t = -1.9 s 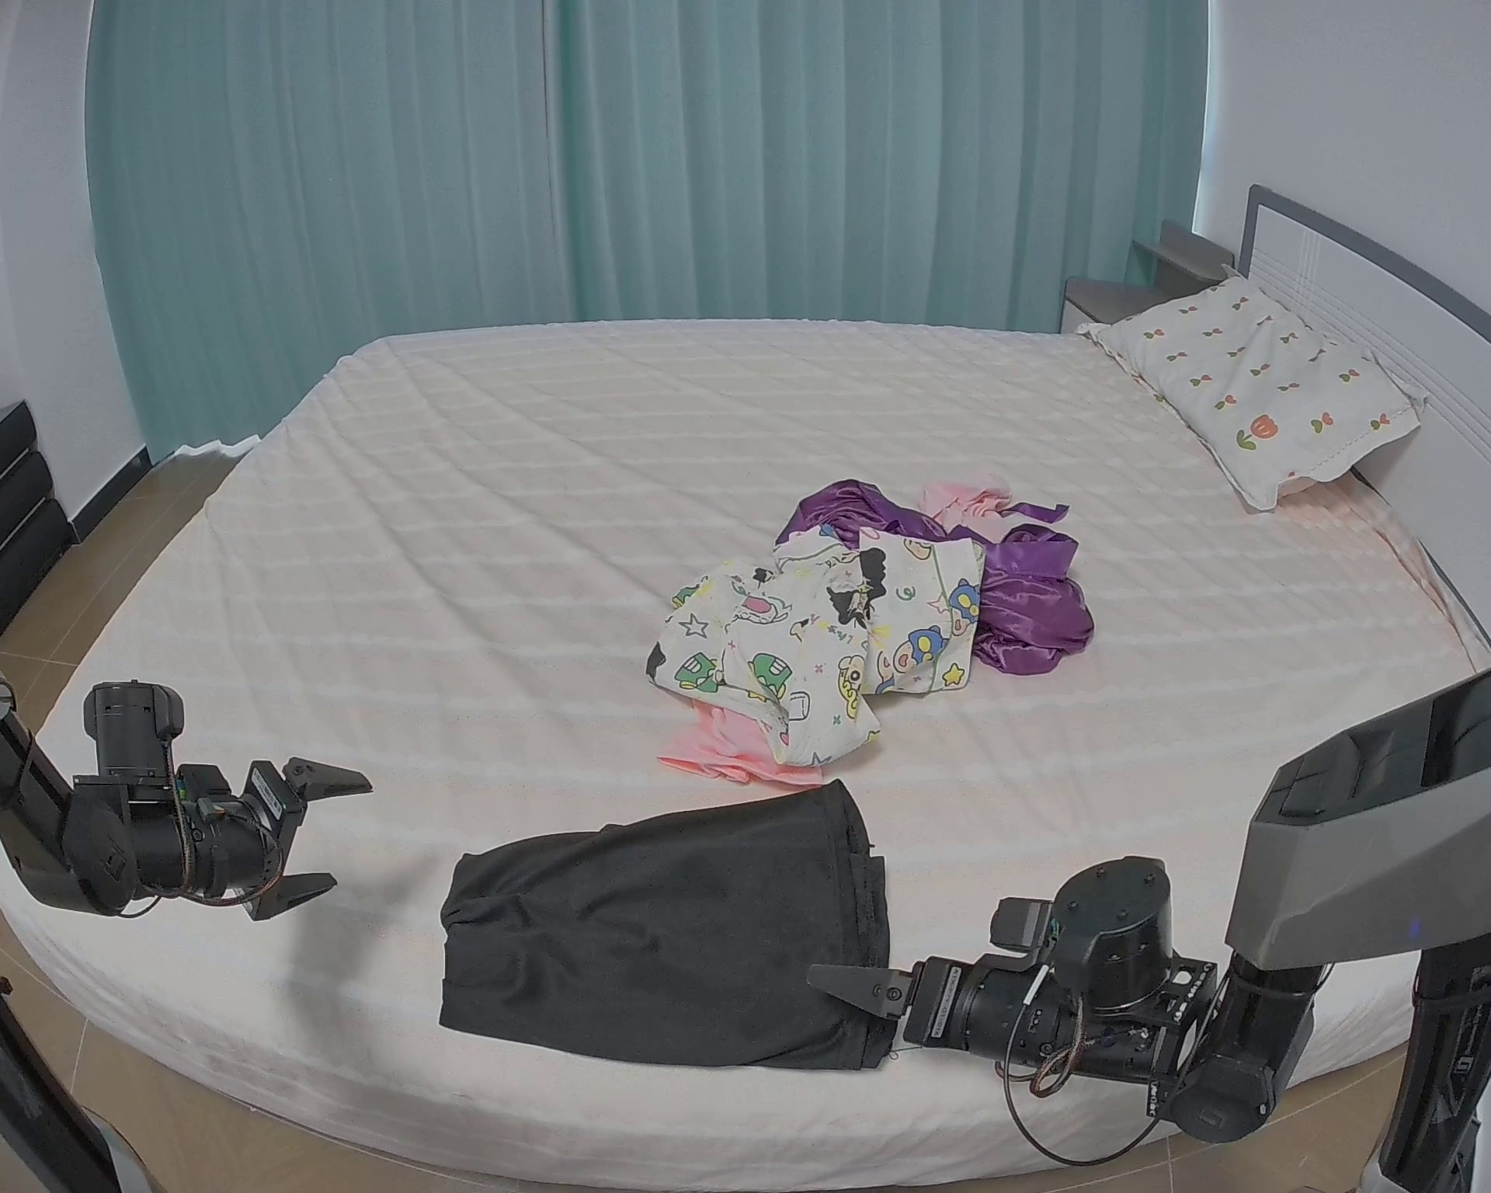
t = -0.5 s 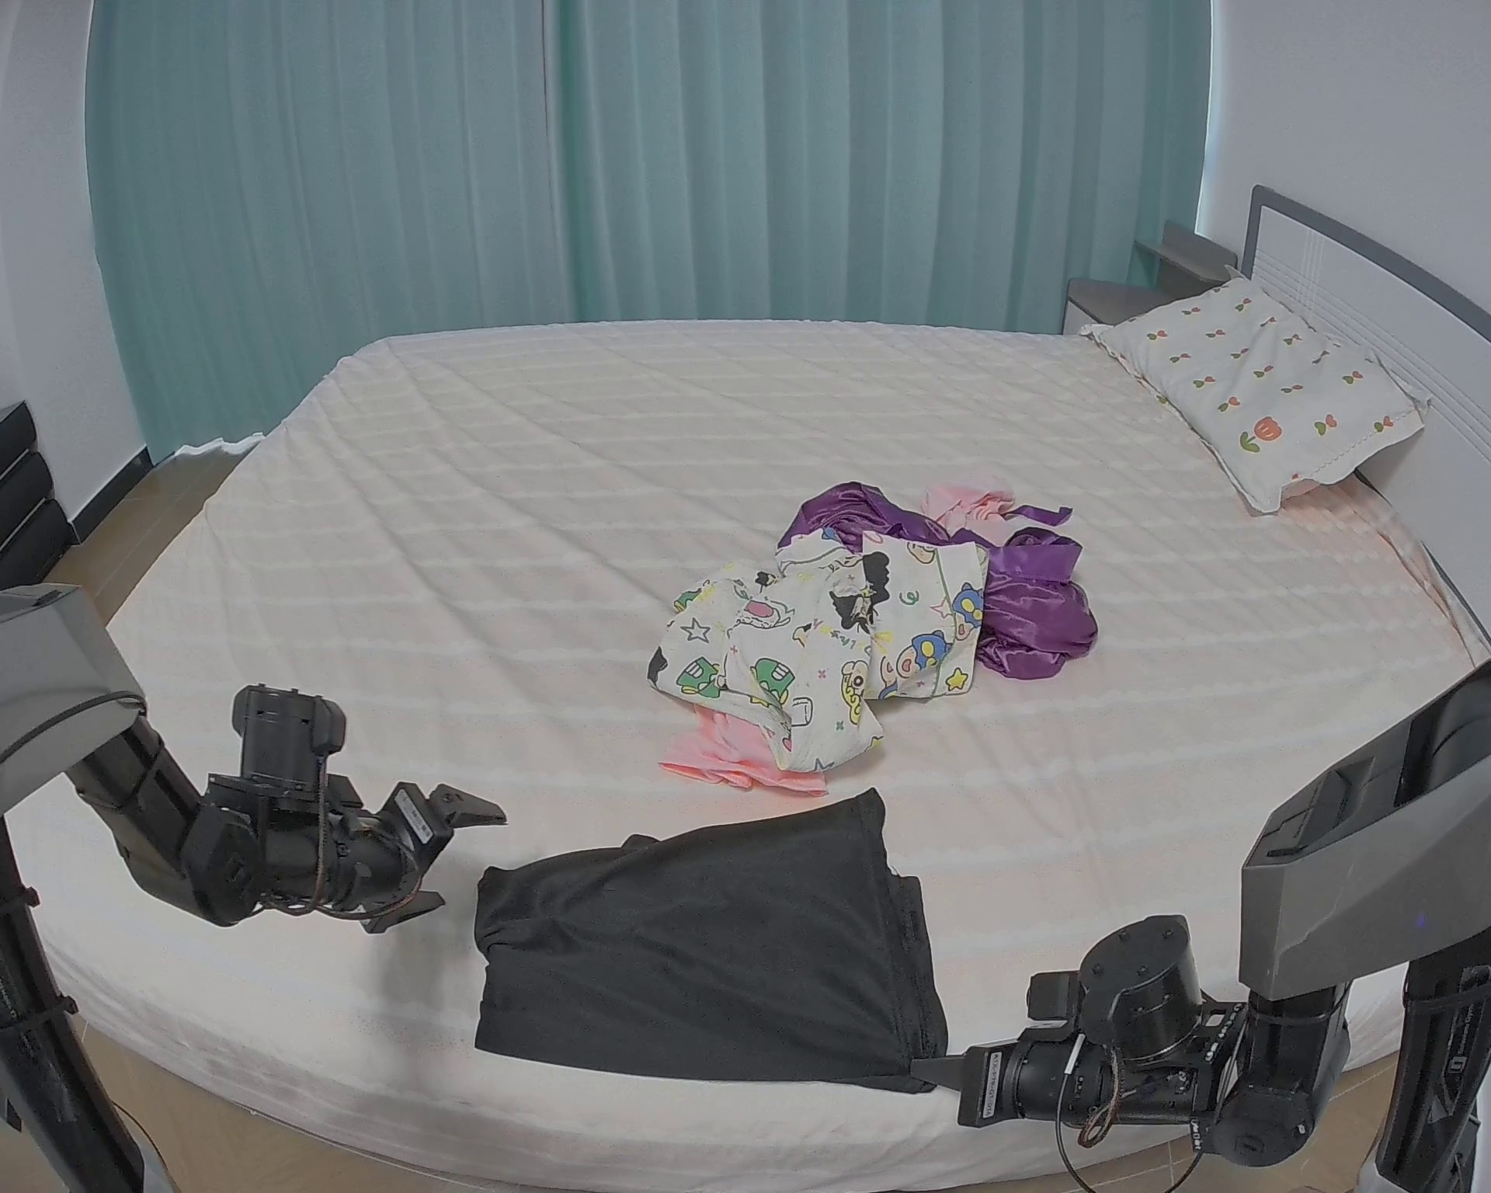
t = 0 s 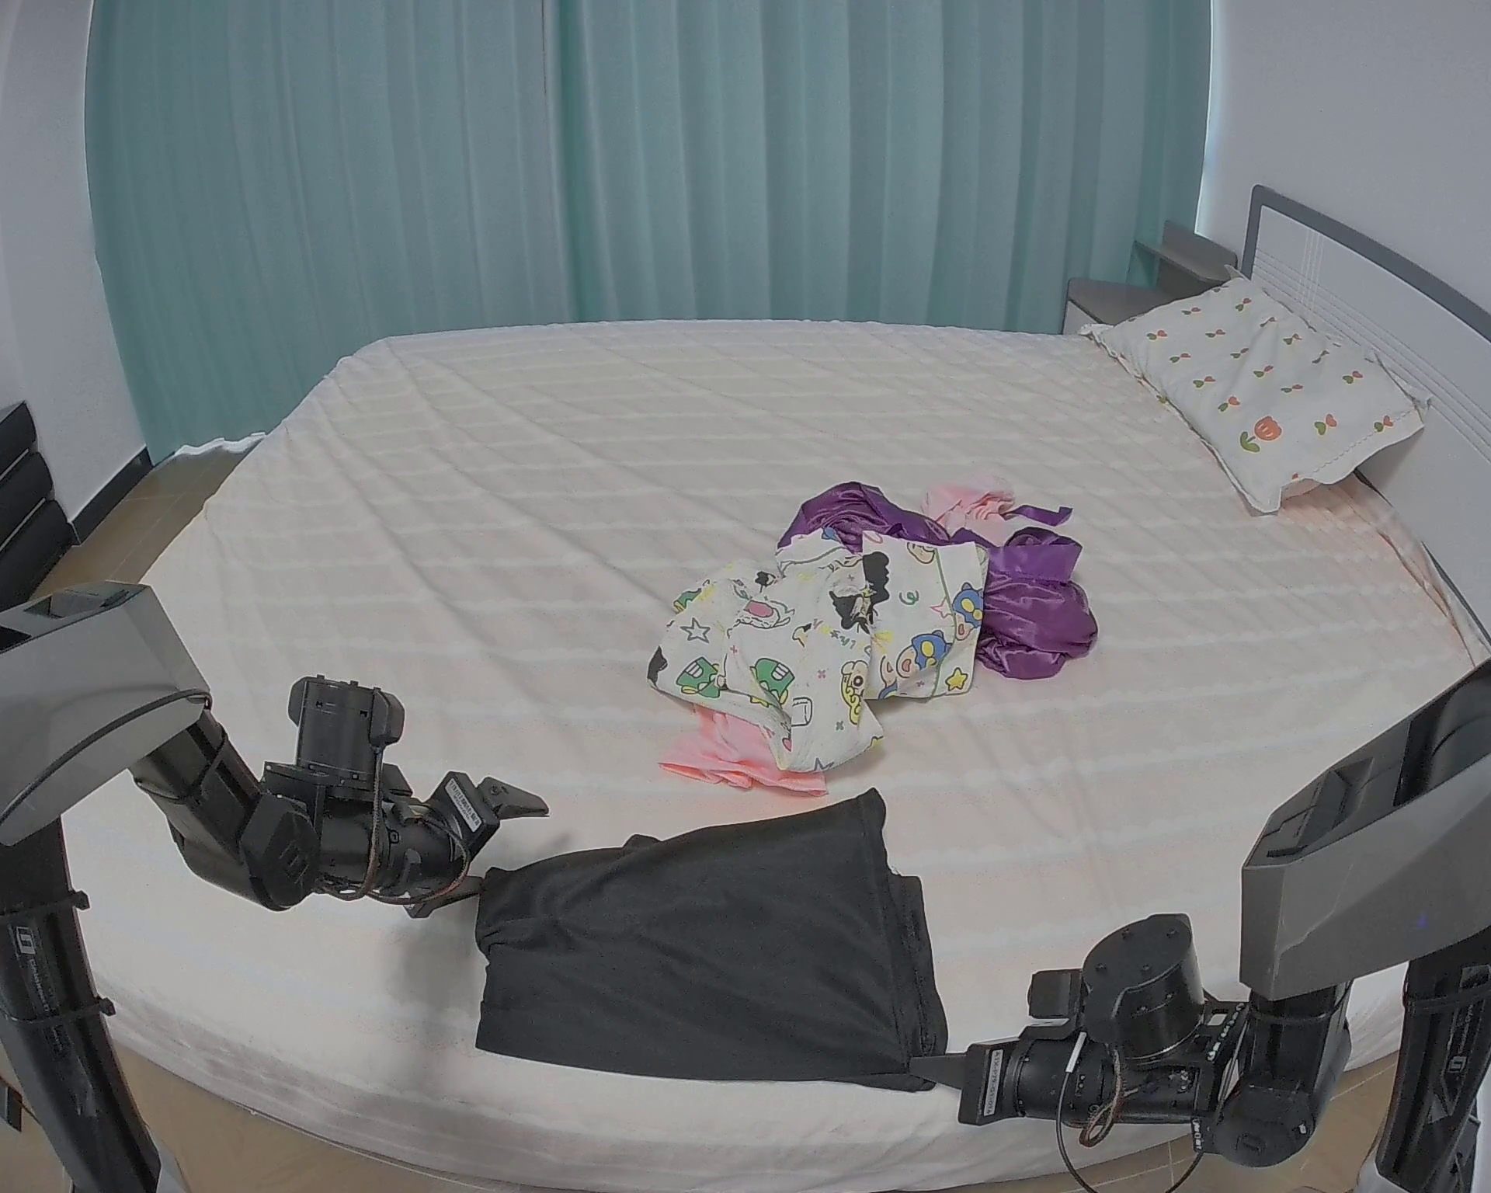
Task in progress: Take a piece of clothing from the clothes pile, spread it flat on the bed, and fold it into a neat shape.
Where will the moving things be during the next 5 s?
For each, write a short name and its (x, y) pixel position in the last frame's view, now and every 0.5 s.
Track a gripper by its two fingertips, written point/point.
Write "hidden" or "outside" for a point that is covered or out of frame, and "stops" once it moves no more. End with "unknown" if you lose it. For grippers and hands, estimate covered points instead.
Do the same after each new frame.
robot's left gripper: (488, 881)/(548, 810) (503, 849)/(506, 845) (498, 807)/(501, 802) (484, 778)/(486, 774) (463, 819)/(505, 734) (453, 878)/(500, 793) (499, 998)/(576, 948) (544, 1021)/(560, 1013) (536, 1035)/(542, 1032) (533, 1039)/(539, 1036) (503, 1052)/(572, 1016)
robot's right gripper: (917, 1059)/(922, 1058) (921, 1058)/(926, 1057) (925, 1067)/(930, 1066) (926, 1070)/(931, 1070) (922, 1068)/(930, 1068) (902, 980)/(985, 983) (903, 860)/(979, 881) (858, 803)/(935, 831) (843, 795)/(869, 805) (878, 766)/(882, 769) (855, 751)/(920, 792)

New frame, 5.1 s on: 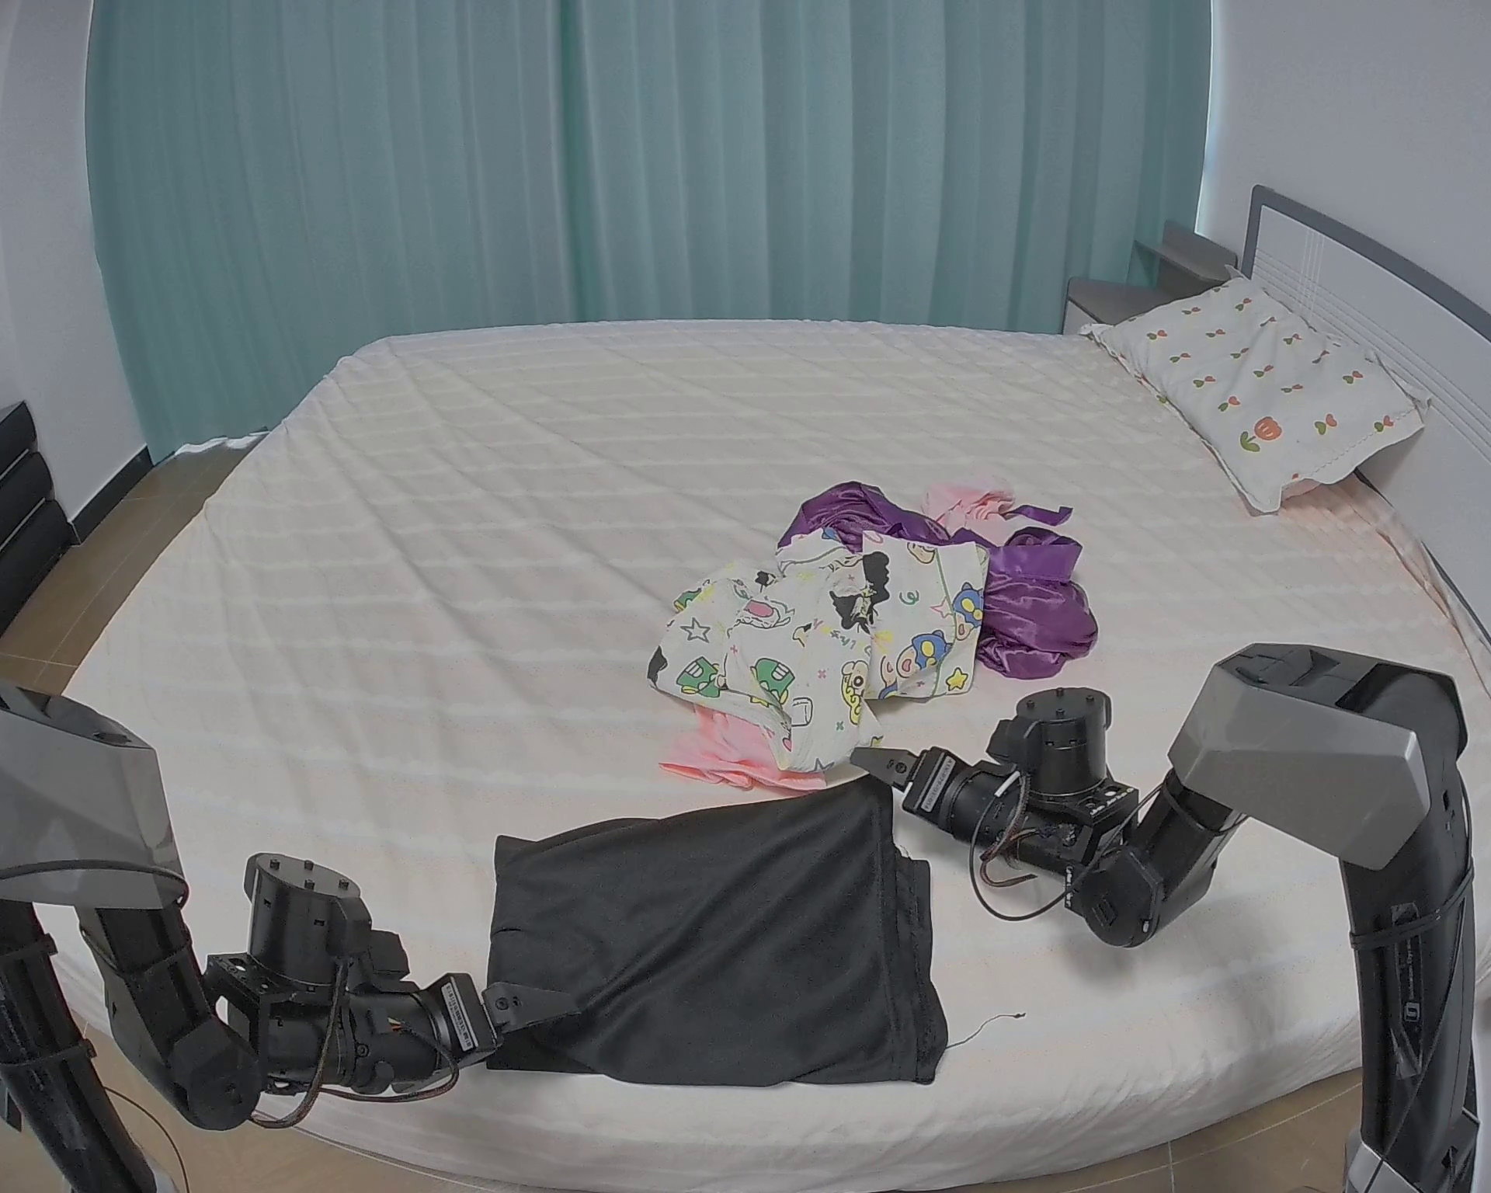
robot's left gripper: (495, 1050)/(574, 1007) (420, 936)/(484, 879) (266, 892)/(325, 849) (145, 942)/(207, 939) (30, 965)/(130, 1002) (26, 980)/(119, 1005) (74, 995)/(182, 1055) stops
robot's right gripper: (866, 750)/(935, 794) (991, 740)/(1057, 791) (1182, 718)/(1248, 753) (1357, 819)/(1416, 815) (1397, 978)/(1458, 945) (1412, 991)/(1487, 947) (1402, 1004)/(1483, 943) (1395, 1012)/(1477, 949) (1380, 1027)/(1465, 955) (1401, 1004)/(1481, 951) (1400, 1005)/(1479, 951)

